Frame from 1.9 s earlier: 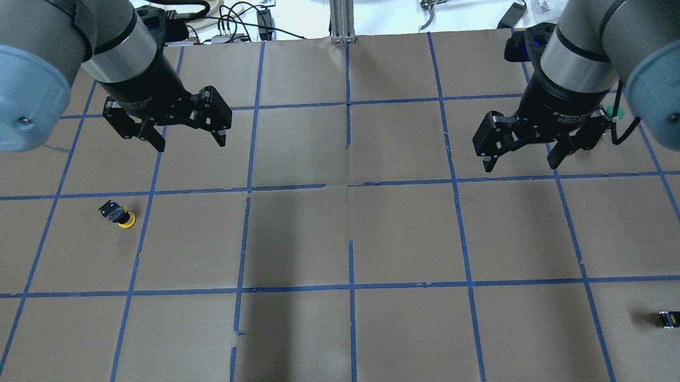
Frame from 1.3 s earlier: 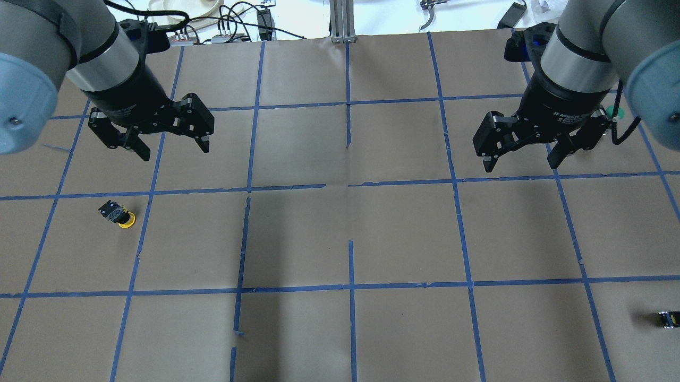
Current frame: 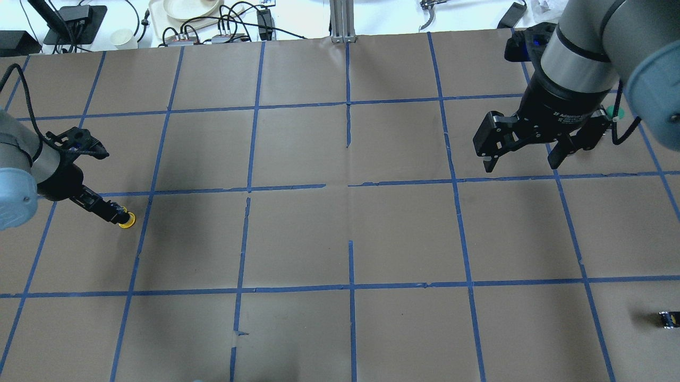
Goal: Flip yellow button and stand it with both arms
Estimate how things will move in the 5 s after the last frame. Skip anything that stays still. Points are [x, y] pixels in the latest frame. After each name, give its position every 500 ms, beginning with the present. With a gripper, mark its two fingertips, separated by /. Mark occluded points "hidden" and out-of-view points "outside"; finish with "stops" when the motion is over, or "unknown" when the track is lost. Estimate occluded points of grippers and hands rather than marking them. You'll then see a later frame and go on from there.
yellow push button: [118, 214] [118, 214] [120, 213] [169, 184] [220, 157] [290, 144] [336, 127] [355, 116] [358, 113] stops
robot's left gripper: [91, 202]/[118, 219] [95, 199]/[112, 223] [105, 207]/[113, 219] [129, 191]/[135, 200] [204, 153]/[208, 163] [274, 145]/[277, 155] [323, 132]/[325, 143] [339, 121]/[340, 132] [342, 118]/[343, 130] stops
robot's right gripper: [489, 167]/[548, 165] [489, 167]/[548, 164] [489, 167]/[548, 165] [489, 167]/[549, 164] [489, 162]/[548, 163] [454, 119]/[507, 139] [417, 67]/[459, 105] [396, 60]/[432, 106] [369, 67]/[404, 116] [365, 77]/[398, 125] [362, 82]/[388, 122]

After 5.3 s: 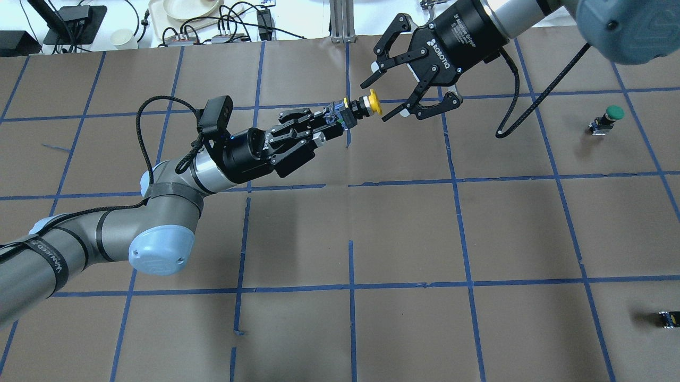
yellow push button: [357, 109] [355, 109] [355, 107] [356, 105] [418, 111] [493, 121] [567, 141] [613, 154] [638, 173] [654, 193] [650, 198]
robot's left gripper: [341, 115]/[342, 126] [341, 115]/[341, 126] [341, 114]/[341, 126] [336, 110]/[335, 136] [342, 115]/[343, 142] [342, 117]/[360, 130] [317, 134]/[356, 132] [229, 155]/[278, 155] [164, 160]/[218, 157] [158, 160]/[212, 157] [154, 158]/[208, 155]
robot's right gripper: [364, 87]/[383, 118] [364, 88]/[382, 117] [364, 91]/[378, 113] [366, 88]/[380, 110] [415, 79]/[430, 99] [494, 101]/[514, 110] [565, 124]/[583, 123] [613, 140]/[628, 134] [653, 156]/[673, 154] [654, 178]/[676, 179] [653, 184]/[675, 189]

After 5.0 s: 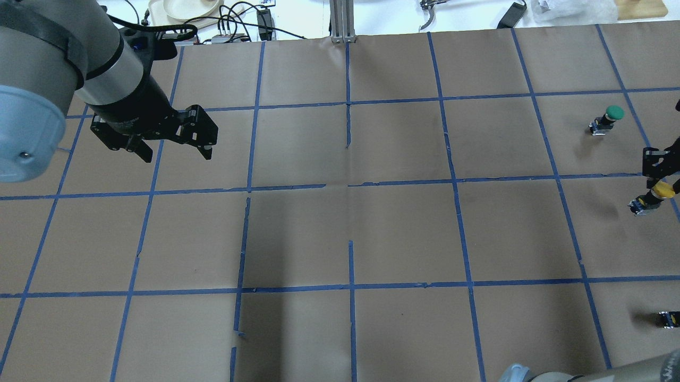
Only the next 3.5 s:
yellow push button: [650, 198] [644, 199] [642, 200] [640, 201] stops
robot's right gripper: [653, 184]/[675, 189] [647, 184]/[669, 189] [643, 186]/[665, 191] [634, 182]/[675, 191] [626, 170]/[679, 180] [579, 170]/[637, 178] [542, 169]/[604, 179] [497, 166]/[557, 172]

